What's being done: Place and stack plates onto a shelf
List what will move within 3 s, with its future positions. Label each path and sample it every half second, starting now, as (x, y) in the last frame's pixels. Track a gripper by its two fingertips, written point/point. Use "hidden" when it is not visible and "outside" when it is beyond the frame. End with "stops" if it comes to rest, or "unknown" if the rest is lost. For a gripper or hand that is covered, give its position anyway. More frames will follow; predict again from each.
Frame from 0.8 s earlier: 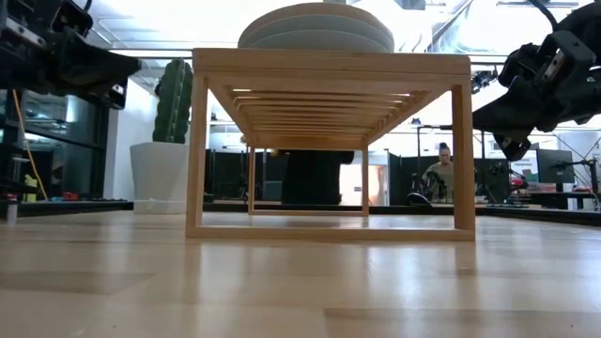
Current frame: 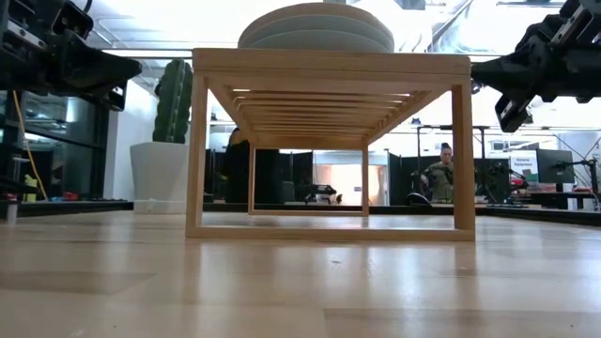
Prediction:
robot's right gripper: (470, 74)/(470, 74) (470, 85)/(470, 85) stops

